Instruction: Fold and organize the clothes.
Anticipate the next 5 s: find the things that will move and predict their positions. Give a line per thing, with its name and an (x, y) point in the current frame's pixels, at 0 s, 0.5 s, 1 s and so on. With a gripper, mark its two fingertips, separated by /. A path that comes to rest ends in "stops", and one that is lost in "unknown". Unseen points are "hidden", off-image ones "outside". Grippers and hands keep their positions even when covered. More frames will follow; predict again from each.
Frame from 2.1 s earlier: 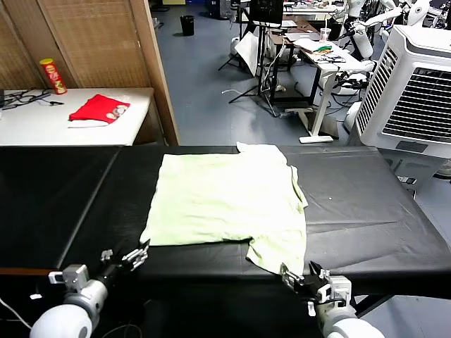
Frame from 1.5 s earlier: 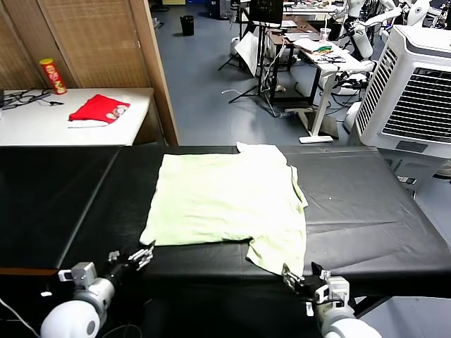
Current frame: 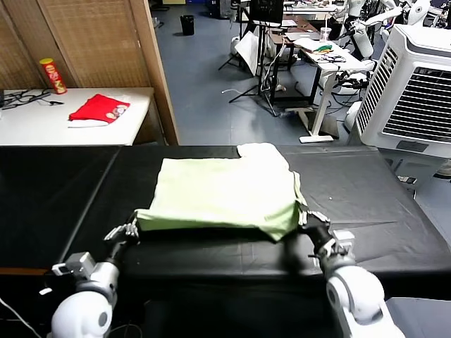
light green shirt: (227, 192) (228, 191) (229, 189) (229, 189) (229, 190) (226, 195) (223, 215) stops
robot's left gripper: (136, 214)/(139, 213) (146, 205)/(149, 205) (139, 198)/(157, 197) (140, 218)/(163, 216) (149, 224)/(162, 222) (145, 231)/(147, 231) (132, 255)/(138, 256) (115, 252)/(144, 254) (130, 190)/(154, 189) (137, 176)/(159, 175) (141, 182)/(161, 180)
robot's right gripper: (293, 190)/(291, 191) (289, 182)/(287, 183) (306, 200)/(282, 205) (308, 212)/(286, 215) (298, 219)/(295, 219) (304, 230)/(302, 231) (315, 252)/(295, 256) (324, 203)/(296, 207) (306, 163)/(283, 165) (285, 157)/(265, 160) (283, 162)/(263, 164)

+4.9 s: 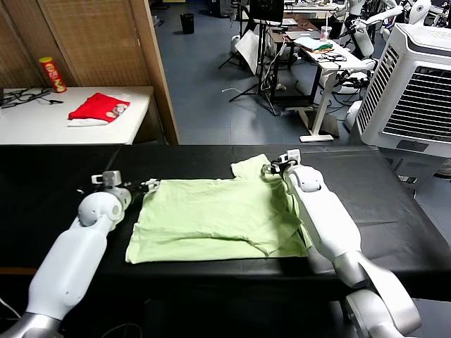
light green shirt: (221, 216) (221, 216) (221, 215) (221, 216) (220, 222) (219, 228) stops
robot's left gripper: (140, 182)/(161, 179) (145, 182)/(161, 180) (155, 181)/(157, 181) (147, 177)/(149, 177) (135, 188)/(137, 188) (130, 213)/(132, 214) (129, 235)/(136, 236) (116, 227)/(142, 225) (125, 209)/(148, 205) (133, 211)/(150, 208) (133, 205)/(135, 205)
robot's right gripper: (284, 161)/(264, 164) (274, 165)/(262, 167) (273, 161)/(272, 161) (277, 159)/(276, 159) (292, 177)/(290, 178) (294, 206)/(292, 206) (298, 217)/(287, 221) (304, 190)/(279, 195) (292, 189)/(269, 193) (283, 195)/(273, 197) (284, 192)/(281, 192)

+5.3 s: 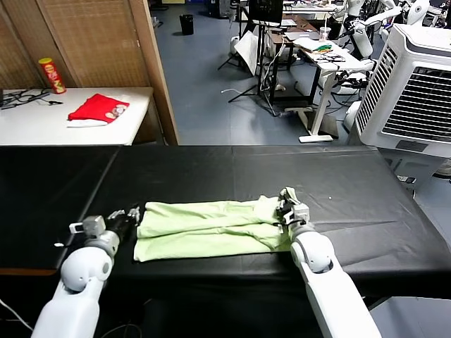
light green shirt: (218, 227) (218, 227) (218, 227) (216, 226) (219, 226) (222, 227) (221, 226) (206, 225) (191, 224) (186, 223) (193, 223)
robot's left gripper: (134, 205)/(142, 204) (142, 209)/(162, 204) (149, 206)/(154, 204) (145, 201)/(148, 201) (124, 202)/(148, 200) (129, 226)/(153, 223) (145, 233)/(157, 232) (125, 222)/(128, 222) (96, 209)/(99, 210) (175, 214)/(178, 214) (205, 215)/(207, 215)
robot's right gripper: (282, 194)/(279, 194) (280, 195)/(278, 195) (280, 195)/(278, 195) (284, 197)/(282, 197) (305, 194)/(281, 197) (316, 197)/(288, 200) (320, 199)/(291, 200) (322, 201)/(293, 202) (320, 206)/(291, 207) (327, 213)/(298, 214) (324, 214)/(295, 215)

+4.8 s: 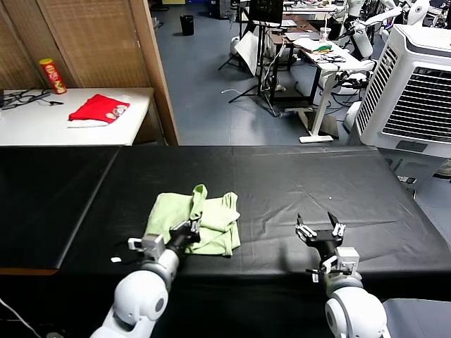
light green shirt: (192, 223) (194, 223) (193, 223) (193, 223) (199, 223) (204, 223) (204, 223) (202, 223) (149, 217) (98, 208) (123, 209)
robot's left gripper: (200, 216)/(202, 216) (210, 215)/(213, 215) (211, 209)/(235, 208) (146, 202)/(173, 203) (141, 211)/(168, 211) (151, 216)/(173, 211) (157, 223)/(173, 214) (163, 220)/(165, 219) (120, 209)/(122, 208) (54, 177)/(58, 177) (148, 205)/(151, 206)
robot's right gripper: (326, 214)/(296, 215) (322, 214)/(293, 215) (294, 209)/(268, 214) (236, 199)/(212, 211) (247, 204)/(224, 215) (261, 202)/(234, 208) (267, 205)/(239, 210) (268, 207)/(240, 212) (275, 208)/(247, 213) (271, 210)/(243, 215) (279, 217)/(251, 221)

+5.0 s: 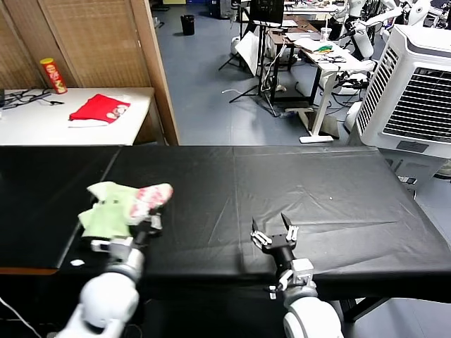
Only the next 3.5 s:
light green shirt: (123, 209) (153, 221) (153, 221) (153, 221) (172, 214) (200, 205) (208, 203) (208, 203)
robot's left gripper: (148, 205)/(151, 206) (191, 213)/(208, 218) (158, 202)/(186, 208) (142, 205)/(171, 210) (130, 206)/(160, 210) (124, 212)/(153, 215) (120, 219)/(150, 220) (117, 257)/(148, 258)
robot's right gripper: (279, 217)/(251, 221) (262, 222)/(236, 228) (224, 220)/(200, 221) (204, 216)/(193, 216) (205, 201)/(203, 201) (253, 185)/(249, 187) (285, 195)/(259, 204) (314, 247)/(282, 252)

